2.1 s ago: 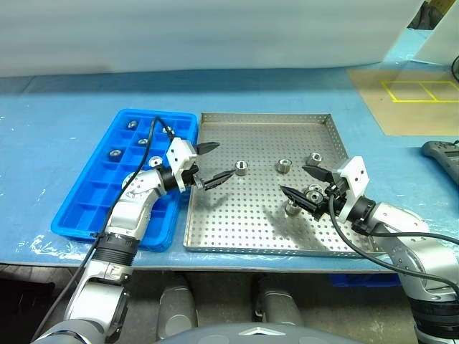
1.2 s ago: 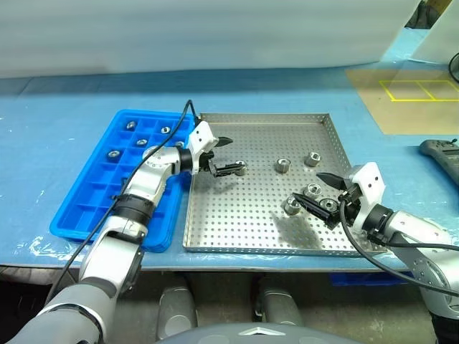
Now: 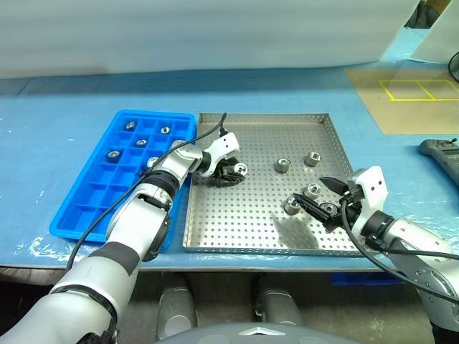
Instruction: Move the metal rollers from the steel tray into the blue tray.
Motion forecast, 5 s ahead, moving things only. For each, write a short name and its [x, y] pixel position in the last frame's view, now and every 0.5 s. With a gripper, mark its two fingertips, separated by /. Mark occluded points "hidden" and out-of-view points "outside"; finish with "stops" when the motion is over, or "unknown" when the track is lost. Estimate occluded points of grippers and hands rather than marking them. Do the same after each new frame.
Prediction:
metal roller: [240, 170] [239, 153] [214, 139] [166, 141] [115, 152] hidden hidden hidden hidden [102, 191] [96, 195]
metal roller: [293, 206] [290, 206] [291, 207] [297, 208] [303, 210] [306, 211] [308, 212] [307, 211] [305, 211] [301, 209] [296, 206]
metal roller: [328, 211] [322, 206] [302, 195] [281, 188] [268, 185] [267, 185] [267, 186] [265, 185] [280, 182] [302, 182] [321, 198]
left gripper: [238, 162]/[245, 178] [236, 147]/[247, 159] [209, 136]/[224, 144] [159, 141]/[176, 144] [108, 153]/[124, 152] [104, 167]/[120, 166] [98, 179]/[119, 176] [86, 179]/[131, 172] [142, 150]/[180, 153] [216, 125]/[240, 140] [246, 148]/[263, 169]
right gripper: [319, 178]/[293, 193] [312, 173]/[287, 190] [289, 164]/[267, 183] [266, 159]/[249, 180] [250, 158]/[237, 181] [250, 159]/[237, 182] [249, 160]/[236, 183] [247, 159]/[235, 182] [265, 155]/[249, 175] [290, 152]/[270, 169] [311, 167]/[287, 182]

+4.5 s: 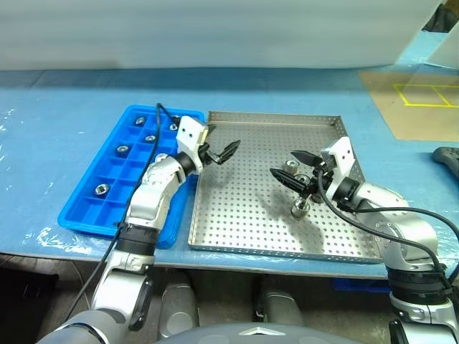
metal roller: [102, 191] [96, 195] [91, 200] [88, 203] [89, 203] [90, 202] [91, 202] [91, 201] [97, 198] [103, 194] [110, 189]
metal roller: [301, 209] [296, 206] [291, 204] [288, 203] [289, 203] [290, 204] hidden hidden hidden hidden hidden
metal roller: [291, 168] [285, 166] [280, 164] [276, 163] [277, 163] [278, 163] [280, 164] [281, 164] [286, 166] [292, 168] [298, 170]
metal roller: [302, 182] [321, 198] [341, 214] [352, 223] [353, 222] [349, 218] [334, 207] [319, 196] [304, 192] [298, 190] [292, 189]
metal roller: [320, 195] [314, 192] [309, 189] [306, 188] [307, 188] [308, 188] [309, 188] [311, 189] [313, 191] hidden hidden
left gripper: [216, 125]/[240, 140] [246, 148]/[263, 169] [276, 170]/[286, 197] [293, 187]/[298, 217] [292, 193]/[297, 220] [284, 192]/[292, 209] [249, 167]/[260, 179] [214, 143]/[228, 148] [181, 136]/[196, 138] [162, 147]/[179, 148] [144, 158]/[161, 159]
right gripper: [290, 152]/[270, 169] [311, 167]/[287, 182] [331, 182]/[305, 195] [344, 190]/[316, 202] [345, 189]/[316, 200] [341, 186]/[313, 198] [323, 177]/[298, 190] [305, 168]/[283, 183] [291, 164]/[272, 180] [284, 163]/[266, 181] [277, 163]/[260, 181]

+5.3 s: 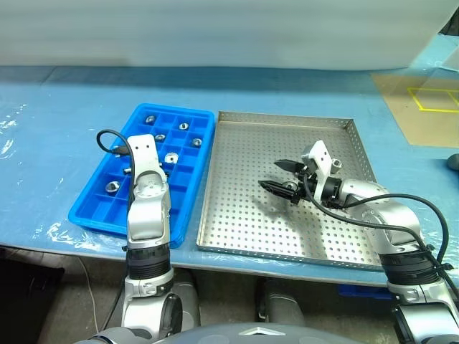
metal roller: [113, 188] [110, 188] [116, 186] [108, 190] [94, 199] [91, 201] [91, 201] [91, 201] [91, 201] [89, 204] [85, 208]
metal roller: hidden hidden hidden [139, 171] [125, 178] [123, 179] [123, 179] [123, 179] [123, 179] [121, 181] [117, 184]
metal roller: [301, 171] [298, 170] hidden [296, 168] [283, 164] [280, 163] [280, 163] [281, 163] [281, 163] [279, 163] [278, 161]
metal roller: [290, 188] [288, 188] [288, 188] [312, 188] [334, 198] [340, 200] [340, 201] [336, 201] [333, 200] [330, 209] [331, 209]
metal roller: hidden hidden hidden [326, 196] [313, 190] [310, 188] stops
left gripper: [136, 163]/[153, 163] [111, 154]/[158, 161] [122, 145]/[171, 155] [187, 117]/[240, 135] [255, 129]/[282, 148] [274, 143]/[292, 165] [275, 151]/[291, 172] [275, 154]/[291, 171] [275, 155]/[290, 170] [274, 157]/[286, 172] [273, 156]/[282, 166]
right gripper: [274, 163]/[258, 181] [272, 162]/[256, 181] [272, 162]/[256, 181] [301, 159]/[280, 174] [326, 167]/[300, 179] [332, 168]/[305, 179] [333, 170]/[305, 180] [330, 170]/[302, 180] [328, 169]/[300, 179] [327, 178]/[297, 187] [328, 176]/[298, 186]

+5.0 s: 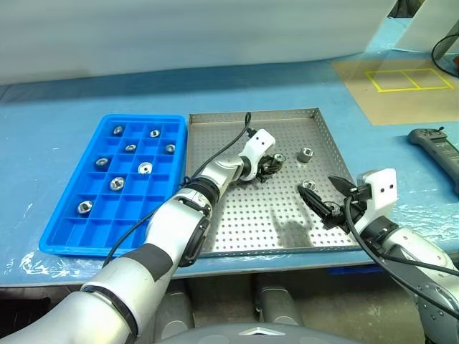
metal roller: [85, 208] [85, 207] [93, 201] hidden hidden hidden hidden hidden hidden hidden hidden
metal roller: [117, 184] [118, 183] [125, 180] hidden hidden hidden [158, 163] [159, 163] [161, 162] [162, 162] [153, 166]
metal roller: [278, 161] [286, 135] [263, 141] [224, 139] [185, 137] [165, 156] [147, 178] hidden hidden hidden hidden
metal roller: [331, 209] [321, 201] [309, 188] [295, 181] [281, 174] [271, 174] [261, 175] [259, 175] [258, 174] [259, 170] [262, 156]
metal roller: [308, 187] [308, 187] [313, 190] [320, 193] [326, 196] hidden hidden hidden hidden hidden hidden
left gripper: [273, 156]/[282, 166] [278, 132]/[293, 139] [255, 138]/[264, 149] [216, 137]/[228, 145] [177, 135]/[193, 142] [156, 155]/[171, 160] [138, 176]/[153, 181] [126, 181]/[152, 187] [116, 180]/[158, 187] [109, 170]/[170, 180] [162, 160]/[207, 174]
right gripper: [328, 176]/[298, 186] [316, 169]/[288, 180] [298, 158]/[275, 173] [281, 153]/[262, 171] [264, 149]/[250, 169] [252, 150]/[240, 171] [242, 153]/[232, 174] [239, 153]/[230, 175] [238, 152]/[229, 174] [239, 149]/[229, 168] [247, 130]/[236, 142]

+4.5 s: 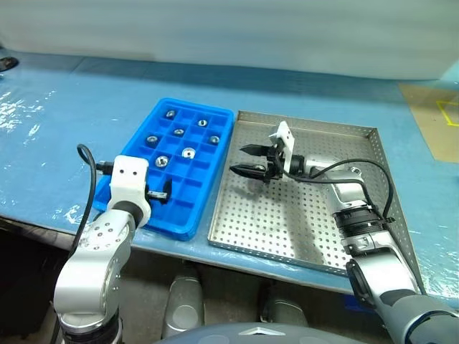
metal roller: [162, 162] [153, 166] [144, 169] [141, 170] [141, 170] [141, 170] [141, 170] [141, 170] [139, 171] [139, 171] hidden
metal roller: [259, 170] [262, 156] [265, 141] [260, 138] [258, 139] [257, 140] [258, 138] [256, 141] [237, 133] [217, 147] [198, 156]
left gripper: [109, 170]/[170, 180] [162, 160]/[207, 174] [215, 151]/[245, 167] [243, 136]/[265, 161] [252, 128]/[275, 154] [250, 129]/[273, 153] [253, 136]/[270, 148] [252, 143]/[268, 152] [235, 138]/[249, 141] [214, 149]/[230, 152] [192, 158]/[210, 161]
right gripper: [239, 149]/[229, 168] [247, 130]/[236, 142] [255, 111]/[242, 116] [252, 105]/[238, 108] [250, 107]/[236, 110] [249, 108]/[235, 113] [251, 104]/[237, 108] [249, 106]/[234, 113] [247, 113]/[232, 119] [263, 118]/[246, 128] [254, 147]/[241, 168]

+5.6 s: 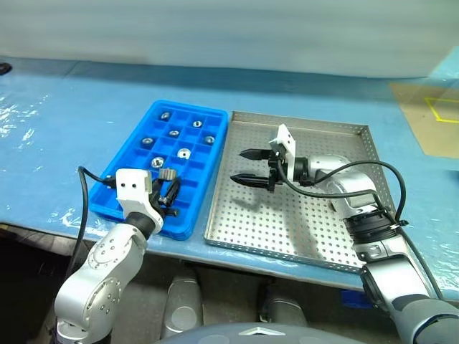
metal roller: hidden hidden hidden hidden hidden [123, 181] [104, 192] [97, 197] stops
metal roller: [157, 163] [162, 161] [161, 161] [161, 162] [162, 161] [155, 164] [135, 173] [128, 176] stops
metal roller: [167, 174] [156, 176] [164, 179] [161, 178] [168, 184] hidden hidden [143, 198] [143, 198] hidden hidden
metal roller: hidden hidden hidden hidden hidden [337, 202] [320, 193] [314, 189] [313, 189] [310, 185] [304, 177]
left gripper: [160, 178]/[178, 179] [149, 181]/[167, 181] [156, 184]/[174, 185] [153, 184]/[171, 185] [142, 162]/[185, 168] [203, 147]/[233, 161] [247, 148]/[264, 174] [260, 154]/[273, 184] [258, 157]/[271, 188] [254, 159]/[266, 190] [249, 159]/[261, 190]
right gripper: [239, 154]/[230, 177] [235, 156]/[228, 180] [235, 156]/[228, 180] [235, 156]/[227, 179] [237, 154]/[229, 177] [263, 154]/[249, 172] [303, 167]/[283, 179] [326, 176]/[300, 186] [324, 177]/[298, 189] [318, 175]/[295, 187] [312, 171]/[292, 180]

